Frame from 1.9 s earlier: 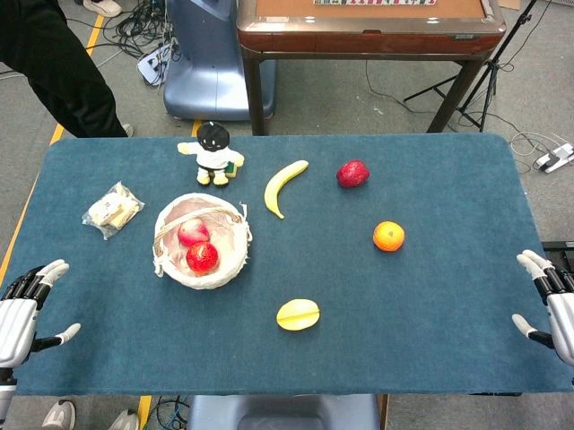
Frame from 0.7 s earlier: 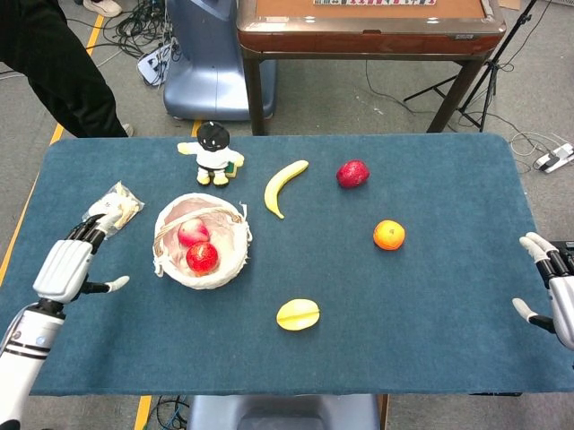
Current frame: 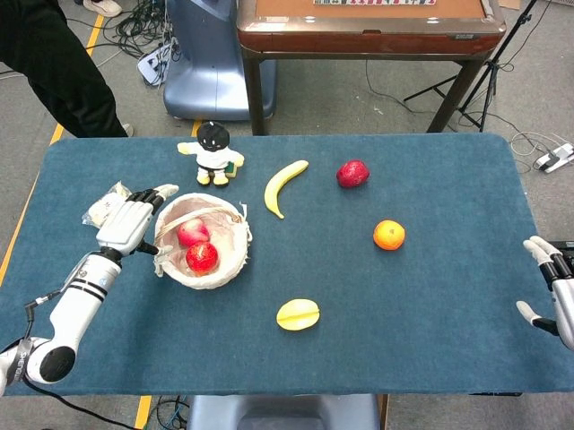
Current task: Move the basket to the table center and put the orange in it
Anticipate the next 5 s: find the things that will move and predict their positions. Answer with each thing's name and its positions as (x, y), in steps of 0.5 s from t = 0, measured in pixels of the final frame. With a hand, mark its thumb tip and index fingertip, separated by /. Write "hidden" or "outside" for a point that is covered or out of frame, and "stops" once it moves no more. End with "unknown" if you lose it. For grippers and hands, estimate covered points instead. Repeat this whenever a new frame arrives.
white cloth-lined wicker basket: (202, 241) (202, 241) (202, 241) (194, 244) (194, 246) (212, 246) (249, 246) (281, 243) (277, 243) (270, 245) (268, 245)
pink apple: (193, 233) (193, 233) (193, 233) (184, 236) (187, 236) (210, 233) (247, 233) (278, 230) (276, 232) (269, 233) (267, 232)
red pomegranate: (202, 257) (202, 257) (202, 257) (193, 259) (200, 258) (226, 256) (261, 258) (288, 256) (287, 256) (267, 257) (257, 257)
left robot hand: (171, 248)/(177, 188) (185, 248)/(184, 205) (192, 248)/(190, 217) (192, 243)/(189, 216) (200, 239)/(194, 212) (224, 236)/(215, 209) (265, 234)/(257, 208) (302, 230)/(295, 205) (305, 232)/(302, 205) (290, 237)/(293, 192) (242, 235)/(247, 179)
right robot hand: (518, 303)/(525, 242) (518, 302)/(523, 242) (518, 302)/(524, 242) (516, 302)/(523, 242) (517, 302)/(524, 243) (519, 303)/(526, 243) (521, 304)/(528, 245) (522, 303)/(529, 245) (526, 305)/(536, 246) (528, 306)/(537, 246) (521, 306)/(525, 247)

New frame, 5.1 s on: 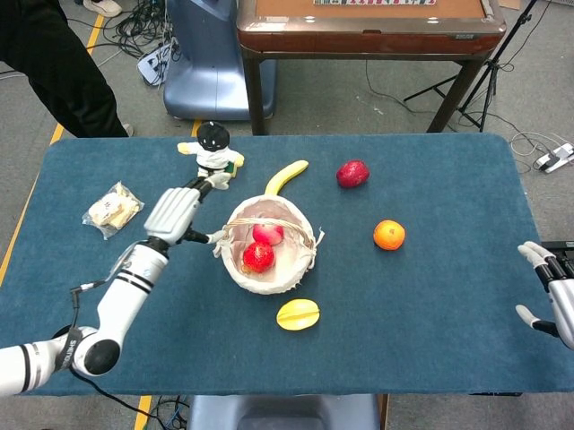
orange: (388, 235) (388, 235) (388, 235) (388, 235) (388, 235) (384, 238) (366, 252) (321, 277) (289, 274) (282, 267) (282, 267)
left robot hand: (224, 234)/(229, 177) (147, 245)/(141, 191) (104, 271)/(97, 217) (82, 283)/(71, 229) (74, 286)/(61, 232) (74, 286)/(61, 233) (77, 286)/(64, 233) (76, 287)/(63, 234) (74, 288)/(60, 234) (74, 289)/(61, 235) (69, 292)/(57, 238)
right robot hand: (518, 306)/(519, 247) (497, 300)/(492, 242) (461, 287)/(449, 232) (428, 269)/(412, 218) (410, 256)/(395, 211) (396, 252)/(381, 217) (378, 264)/(360, 232) (337, 288)/(314, 255) (305, 284)/(283, 254) (296, 284)/(263, 248) (371, 277)/(347, 238)

